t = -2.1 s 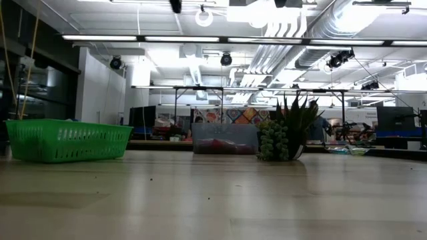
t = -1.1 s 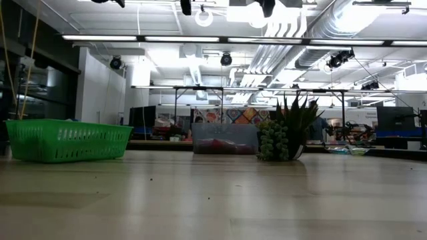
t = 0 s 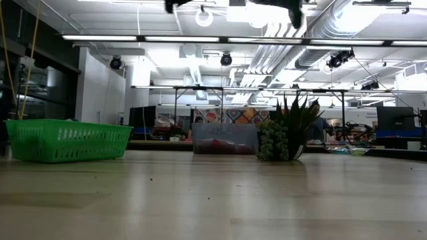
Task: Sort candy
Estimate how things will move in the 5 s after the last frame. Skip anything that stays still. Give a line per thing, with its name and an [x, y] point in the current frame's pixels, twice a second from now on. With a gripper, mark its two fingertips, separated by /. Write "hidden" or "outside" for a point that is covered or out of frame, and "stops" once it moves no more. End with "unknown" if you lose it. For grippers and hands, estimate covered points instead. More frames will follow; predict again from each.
robot's left gripper: outside outside outside outside outside outside outside [142, 6]/[142, 6] [129, 35]/[129, 35] stops
robot's right gripper: [254, 0]/[254, 1] outside outside outside outside outside outside outside outside outside [335, 2]/[335, 2]

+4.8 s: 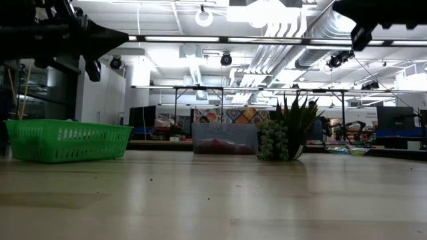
yellow-green candy packet: [358, 151] [358, 151] [358, 151] [358, 151] [358, 151] [357, 151] [353, 118] [346, 62] [340, 18] hidden hidden
robot's right gripper: [332, 8]/[332, 8] [323, 8]/[323, 8] [318, 88]/[318, 88] [334, 126]/[343, 125] [349, 146]/[360, 139] [353, 154]/[361, 149] [357, 148]/[357, 147] [329, 93]/[329, 93] [352, 5]/[352, 5] outside outside

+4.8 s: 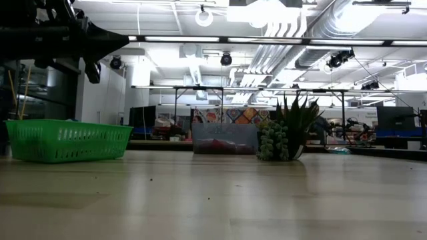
robot's right gripper: outside outside [302, 64]/[318, 69] [309, 106]/[323, 105] [329, 137]/[341, 136] [334, 141]/[345, 142] [333, 145]/[343, 144] [339, 143]/[346, 141] [342, 139]/[342, 139] [339, 143]/[339, 143] [335, 144]/[335, 144]

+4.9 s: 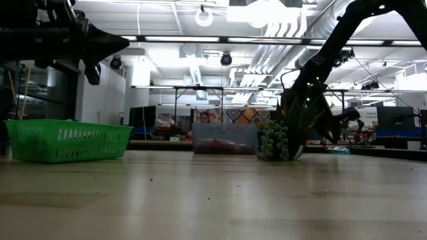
teal candy packet: [338, 151] [335, 148] [329, 146] [322, 148] [328, 150] [330, 153] [330, 153] [330, 153] [330, 123] hidden hidden
clear plastic bin with red candy: [225, 139] [225, 139] [224, 139] [216, 139] [199, 139] stops
robot's right gripper: [337, 143]/[337, 143] [330, 155]/[330, 155] [318, 156]/[318, 156] [313, 159]/[313, 159] [318, 149]/[318, 149] [343, 131]/[343, 131] [317, 129]/[324, 132] [332, 158]/[338, 156] [341, 149]/[341, 149] [377, 20]/[377, 20] outside

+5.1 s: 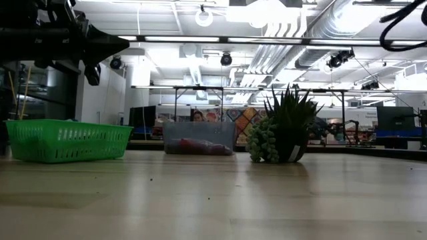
robot's right gripper: outside outside outside/[347, 18] [296, 37]/[297, 49] [314, 30]/[314, 31] [319, 29]/[319, 29] [334, 47]/[334, 47] [340, 70]/[340, 70] [340, 80]/[340, 80] stops

